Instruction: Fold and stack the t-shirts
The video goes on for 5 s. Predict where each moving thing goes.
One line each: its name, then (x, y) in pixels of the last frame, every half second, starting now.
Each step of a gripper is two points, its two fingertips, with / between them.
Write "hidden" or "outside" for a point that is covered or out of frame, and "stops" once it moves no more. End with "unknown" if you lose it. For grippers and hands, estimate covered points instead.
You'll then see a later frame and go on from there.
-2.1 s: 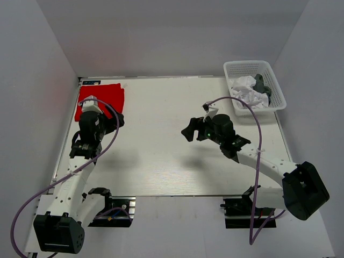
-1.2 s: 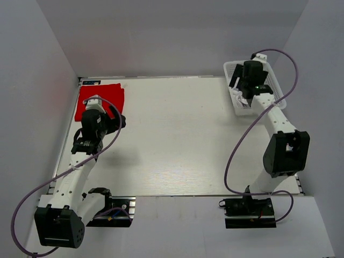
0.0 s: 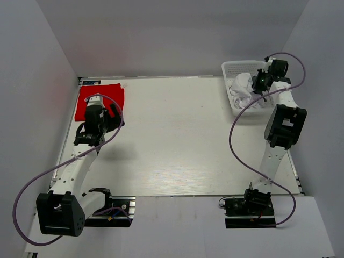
dark green t-shirt: (259, 88) (264, 64) (236, 63) (175, 104) (169, 118) stops
white t-shirt: (246, 92) (252, 72) (225, 73) (180, 134) (175, 150) (174, 150) (172, 145) (188, 116) (233, 63) (246, 75) (252, 93)
robot's left gripper: (105, 124)/(122, 117) (104, 120)/(121, 114) (106, 119)/(123, 114) (105, 119)/(122, 113) (107, 120)/(123, 114) (113, 121)/(129, 116) (112, 122)/(128, 117) (112, 123)/(128, 118) (113, 125)/(129, 120) (121, 125)/(136, 121) (142, 134)/(154, 133)
robot's right gripper: (253, 85)/(253, 85) (268, 34)/(268, 34) outside (191, 63)/(193, 62) (181, 126)/(195, 120) (180, 158)/(191, 146) (184, 152)/(184, 152) (202, 100)/(204, 100) (255, 43)/(257, 43) (256, 70)/(273, 75) (210, 73)/(227, 71)

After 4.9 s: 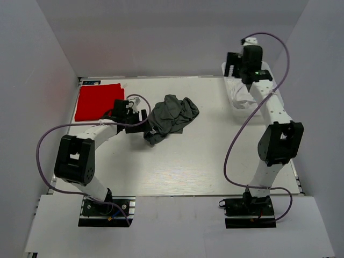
dark green t-shirt: (169, 118) (169, 118) (164, 103) (162, 92) (176, 112) (178, 119) (178, 121) (178, 128) (178, 130) (178, 130) (176, 130)
robot's left gripper: (139, 131)/(152, 129) (148, 136)/(148, 136) (142, 123)/(142, 123) (119, 34)/(119, 34) (131, 131)/(146, 129) (137, 132)/(153, 128) (138, 133)/(154, 127) (139, 131)/(154, 125) (132, 136)/(147, 129) (131, 134)/(146, 127) (134, 115)/(149, 110)
robot's right gripper: (227, 70)/(245, 70) (170, 98)/(182, 93) (172, 91)/(172, 91) (214, 15)/(214, 15) (213, 114)/(216, 114) (210, 118)/(226, 120) (198, 133)/(213, 135) (179, 184)/(192, 178) (169, 150)/(184, 143) (192, 116)/(207, 117) (200, 127)/(215, 129)

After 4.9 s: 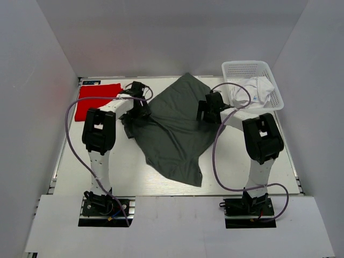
dark green t-shirt: (177, 128) (172, 136) (168, 141) (169, 139) (170, 136) (170, 131) stops
robot's left gripper: (131, 123)/(146, 117) (142, 102)/(157, 99) (131, 111)/(146, 108) (141, 98)/(156, 96) (139, 100)/(153, 96) (136, 92)/(148, 86) (122, 111)/(138, 104) (126, 171)/(140, 161) (131, 185)/(138, 180) (133, 177)/(133, 177) (137, 166)/(137, 166)
robot's right gripper: (199, 119)/(214, 121) (185, 166)/(200, 164) (194, 136)/(211, 137) (205, 124)/(220, 126) (200, 110)/(215, 113) (200, 104)/(215, 106) (200, 109)/(215, 109) (210, 124)/(226, 127) (220, 135)/(237, 139) (220, 157)/(236, 162) (224, 163)/(224, 163)

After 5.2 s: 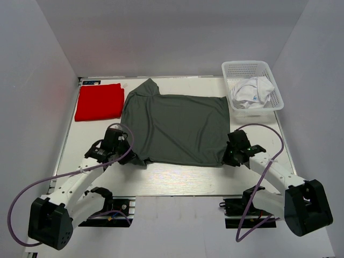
dark green t-shirt: (171, 128) (171, 121) (171, 116) (171, 115) (171, 115) (171, 122) (170, 137) (170, 144) stops
robot's left gripper: (137, 157)/(137, 157) (138, 127)/(138, 127) (138, 108)/(138, 108) (129, 104)/(145, 99) (129, 122)/(145, 117) (123, 127)/(139, 122) (114, 162)/(130, 152) (121, 118)/(137, 109) (131, 105)/(145, 101) (138, 108)/(142, 107) (141, 106)/(141, 106)
robot's right gripper: (224, 161)/(224, 161) (220, 137)/(220, 137) (223, 121)/(223, 121) (211, 114)/(227, 119) (200, 126)/(216, 128) (203, 128)/(218, 131) (204, 150)/(220, 153) (207, 126)/(224, 129) (212, 112)/(227, 116) (211, 113)/(225, 118) (214, 115)/(219, 116)

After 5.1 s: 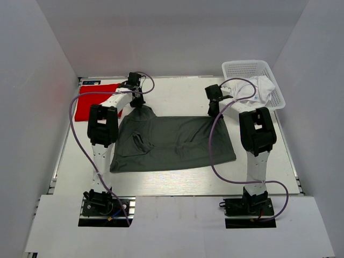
dark green t-shirt: (170, 142) (171, 143) (172, 147) (172, 151) (172, 152) (173, 152) (175, 144) (176, 136) (176, 129) stops
robot's left gripper: (140, 106)/(140, 106) (135, 104)/(135, 104) (127, 130)/(127, 130) (124, 166)/(135, 158) (124, 147)/(138, 137) (131, 149)/(145, 140) (131, 147)/(145, 138) (145, 110)/(159, 103) (175, 89)/(182, 81) (177, 87)/(184, 79) (156, 88)/(169, 82)
robot's right gripper: (216, 115)/(217, 116) (217, 116)/(217, 116) (217, 123)/(217, 123) (214, 141)/(231, 144) (211, 130)/(227, 134) (211, 144)/(227, 147) (212, 131)/(228, 134) (204, 147)/(219, 151) (174, 178)/(185, 171) (169, 182)/(178, 171) (172, 174)/(182, 162)

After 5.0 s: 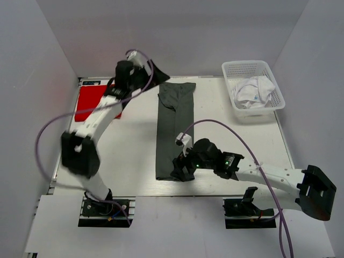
dark green t-shirt: (175, 131) (175, 131) (175, 131) (175, 129) (175, 120) (176, 113) stops
robot's left gripper: (157, 84)/(170, 78) (146, 176)/(160, 171) (157, 180)/(161, 179) (160, 175)/(160, 175) (164, 143)/(164, 143) (164, 117)/(164, 117) (164, 110)/(164, 110) (150, 104)/(165, 97) (138, 136)/(153, 130) (136, 146)/(152, 139) (144, 140)/(159, 135)
robot's right gripper: (171, 174)/(180, 161) (187, 184)/(199, 174) (186, 182)/(194, 176) (190, 174)/(190, 174) (186, 145)/(186, 145) (192, 121)/(192, 121) (190, 108)/(190, 108) (181, 101)/(195, 99) (166, 124)/(178, 118) (160, 108)/(173, 104) (172, 111)/(186, 107)

